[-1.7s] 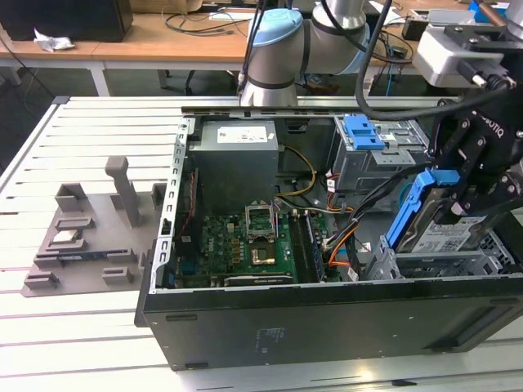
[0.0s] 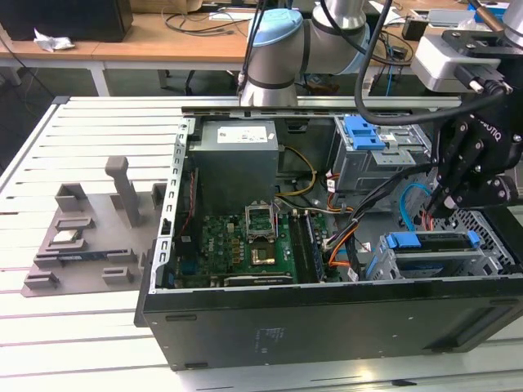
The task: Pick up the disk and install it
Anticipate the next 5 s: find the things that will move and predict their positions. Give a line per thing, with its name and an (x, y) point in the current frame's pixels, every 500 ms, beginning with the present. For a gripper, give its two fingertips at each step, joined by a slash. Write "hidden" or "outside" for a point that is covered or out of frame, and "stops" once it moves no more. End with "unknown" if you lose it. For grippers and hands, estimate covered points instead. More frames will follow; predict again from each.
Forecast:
gripper: (438, 212)/(441, 217) (440, 214)/(440, 215) (441, 215)/(442, 215) (462, 208)/(462, 208) (451, 193)/(451, 194) (457, 188)/(458, 188) (455, 185)/(460, 192) (449, 182)/(459, 196) (445, 188)/(455, 202) (451, 198)/(453, 202) (455, 208)/(458, 212)

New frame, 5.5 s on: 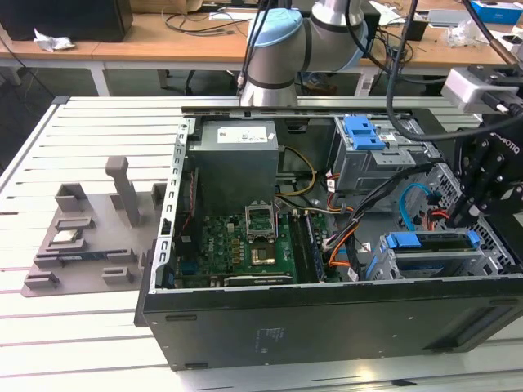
gripper: (461, 219)/(463, 223) (456, 226)/(459, 230) (455, 229)/(458, 233) (454, 228)/(457, 232) (454, 228)/(457, 232) (452, 231)/(455, 235) (452, 231)/(454, 235) (451, 231)/(454, 236) (455, 223)/(461, 232) (466, 216)/(466, 216) (471, 210)/(471, 211)

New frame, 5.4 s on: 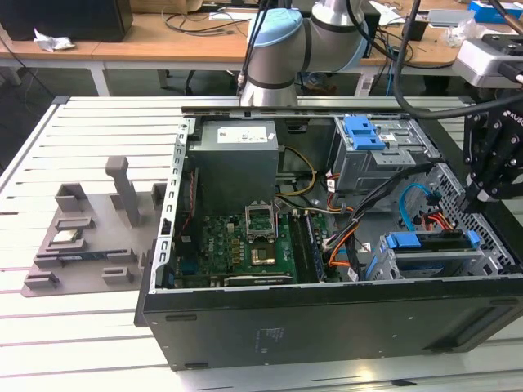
blue SATA cable: (415, 202) (415, 202) (415, 202) (415, 202) (416, 202) (417, 204) (418, 206) (419, 208) (419, 211) stops
gripper: (471, 210)/(471, 211) (468, 206)/(474, 215) (454, 193)/(465, 208) (438, 188)/(448, 203) (432, 192)/(442, 207) (433, 195)/(440, 205) (435, 199)/(437, 202) (441, 213)/(443, 217) (442, 224)/(444, 227) (441, 227)/(443, 231) (440, 228)/(442, 232)

